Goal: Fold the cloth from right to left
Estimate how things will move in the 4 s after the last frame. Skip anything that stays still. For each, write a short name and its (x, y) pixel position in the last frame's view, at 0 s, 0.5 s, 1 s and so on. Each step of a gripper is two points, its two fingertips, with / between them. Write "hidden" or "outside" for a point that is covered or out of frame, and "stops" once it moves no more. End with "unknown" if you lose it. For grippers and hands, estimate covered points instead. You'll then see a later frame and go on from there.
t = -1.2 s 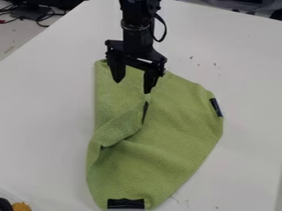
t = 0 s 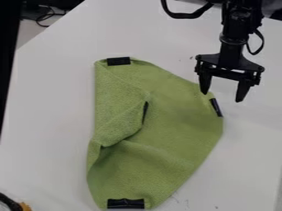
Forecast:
green cloth with black tabs: (148, 130) (148, 130) (148, 129) (148, 128) (148, 128) (148, 128) (148, 126) (142, 134) (140, 137)
black robot gripper: (204, 94)/(238, 102) (214, 109)/(246, 116) (217, 110)/(249, 117) (211, 95)/(243, 106) (205, 105)/(232, 113) (203, 106)/(220, 111) (206, 98)/(211, 100) (160, 91)/(165, 91) (133, 113)/(137, 113)

